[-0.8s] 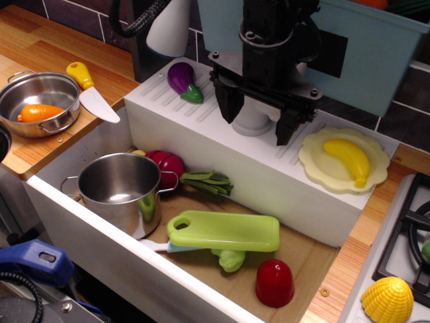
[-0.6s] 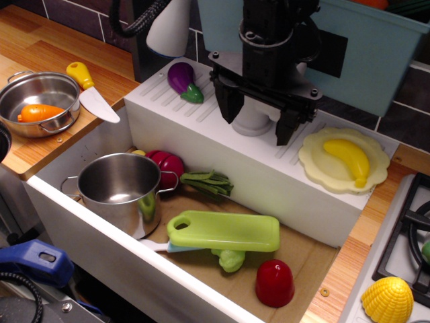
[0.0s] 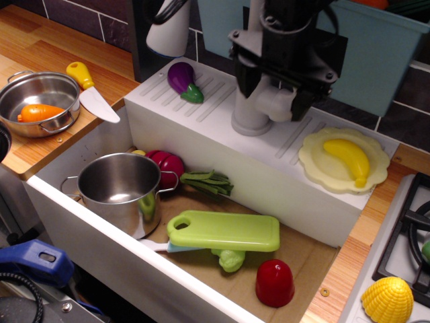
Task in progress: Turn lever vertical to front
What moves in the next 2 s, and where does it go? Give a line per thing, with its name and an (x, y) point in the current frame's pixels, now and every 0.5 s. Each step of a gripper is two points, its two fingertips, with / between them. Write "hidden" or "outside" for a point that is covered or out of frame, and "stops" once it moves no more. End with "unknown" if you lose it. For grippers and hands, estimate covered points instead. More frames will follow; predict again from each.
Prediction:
gray faucet lever: (290, 97) (290, 97) (289, 98) (286, 102) (280, 108)
black robot gripper: (247, 97)/(296, 120) (273, 81)/(314, 100) (289, 74)/(317, 86) (283, 86)/(298, 91) (269, 110)/(284, 114)

